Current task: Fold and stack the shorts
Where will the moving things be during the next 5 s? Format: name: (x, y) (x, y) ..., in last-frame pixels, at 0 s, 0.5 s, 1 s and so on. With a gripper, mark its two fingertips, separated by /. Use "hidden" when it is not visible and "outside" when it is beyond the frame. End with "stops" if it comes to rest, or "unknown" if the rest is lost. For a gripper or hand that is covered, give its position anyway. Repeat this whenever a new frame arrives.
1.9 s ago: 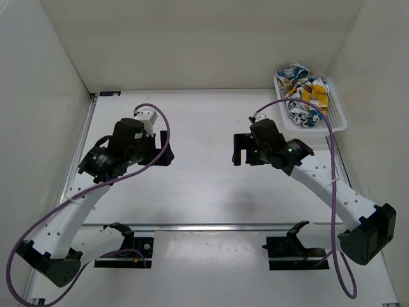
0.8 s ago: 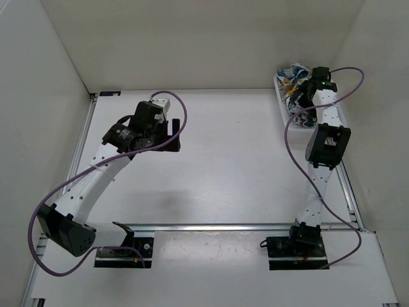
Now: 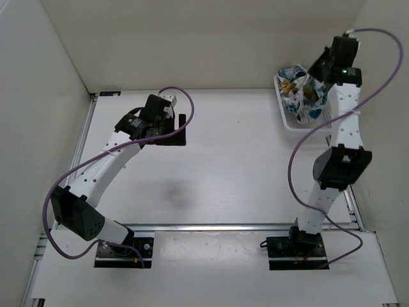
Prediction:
white, teal and yellow printed shorts: (304, 93) (246, 155) (229, 176) (228, 178) (226, 178) (189, 96) (195, 132) (190, 141) (189, 142) (203, 145) (213, 147)
robot's left gripper: (163, 141)/(184, 141) (127, 124)/(150, 118) (154, 166)/(173, 160) (174, 190)/(191, 184) (185, 183)/(185, 183) (151, 86)/(151, 86) (189, 168)/(207, 167) (139, 143)/(145, 139) (130, 166)/(141, 155) (126, 161)/(137, 150) (138, 190)/(150, 177)
robot's right gripper: (310, 71)/(310, 71) (226, 97)/(226, 97) (235, 136)/(248, 136) (207, 173)/(225, 168) (208, 175)/(208, 175) (236, 70)/(236, 70) (271, 127)/(288, 132) (216, 169)/(232, 170) (187, 190)/(203, 189) (229, 188)/(229, 188) (256, 182)/(275, 191)

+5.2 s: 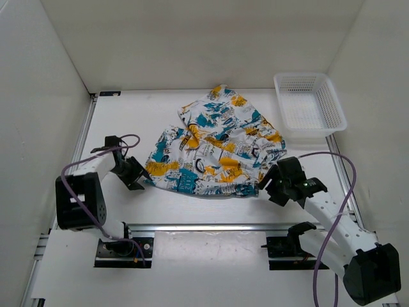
white, teal and yellow printed shorts: (216, 148) (216, 148) (218, 140) (222, 149) (223, 149) (223, 145) (218, 124) (205, 126) (191, 159) (195, 163) (196, 150)
robot's left gripper: (144, 188)/(151, 180) (150, 178)/(151, 178) (146, 139)/(146, 139) (143, 173)/(158, 161) (148, 191)/(163, 180) (161, 177)/(161, 177) (152, 111)/(152, 111) (84, 76)/(84, 76) (102, 71)/(102, 71) (143, 97)/(143, 97) (141, 103)/(141, 103)
robot's right gripper: (256, 187)/(269, 198) (250, 191)/(253, 195) (261, 148)/(261, 148) (261, 190)/(275, 201) (262, 191)/(274, 204) (264, 192)/(264, 192) (273, 132)/(273, 132) (300, 108)/(300, 108) (282, 122)/(282, 122) (252, 130)/(252, 130) (250, 117)/(250, 117)

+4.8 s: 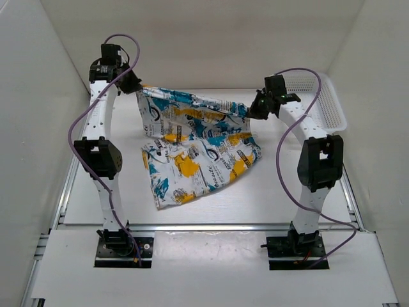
white, teal and yellow printed shorts: (193, 145) (202, 161) (207, 170) (207, 171) (207, 171) (207, 172) (206, 172) (209, 172) (219, 171) stops
robot's left gripper: (141, 88)/(141, 88) (146, 143)/(146, 143) (153, 191)/(165, 184) (153, 177)/(166, 170) (163, 183)/(169, 181) (156, 176)/(164, 173) (148, 174)/(148, 174) (155, 175)/(155, 175) (170, 178)/(170, 178) stops
robot's right gripper: (247, 115)/(247, 115) (257, 136)/(257, 136) (262, 174)/(274, 180) (262, 166)/(281, 174) (265, 169)/(269, 171) (265, 164)/(285, 172) (260, 174)/(274, 180) (270, 175)/(270, 175) (251, 143)/(251, 143) (267, 159)/(271, 159) (274, 169)/(293, 178)

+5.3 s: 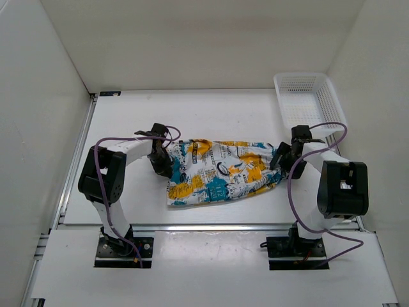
white, teal and yellow printed shorts: (220, 171) (220, 170) (216, 169) (204, 173) (192, 176) (191, 175) (191, 175) (191, 175) (188, 172) stops
robot's left gripper: (171, 177)/(171, 177) (168, 175)/(168, 175) (170, 173)/(170, 173) (170, 173)/(170, 173) (167, 172)/(167, 172) (142, 155)/(144, 153) (167, 161)/(186, 159) (177, 166)/(178, 166) (172, 157)/(172, 157) (151, 171)/(170, 168) (149, 162)/(165, 158)
robot's right gripper: (271, 168)/(287, 177) (277, 170)/(278, 170) (277, 167)/(278, 167) (229, 145)/(230, 145) (185, 160)/(186, 160) (189, 158)/(197, 155) (224, 165)/(243, 168) (214, 172)/(232, 176) (215, 175)/(215, 175) (204, 166)/(223, 166) (204, 184)/(205, 183)

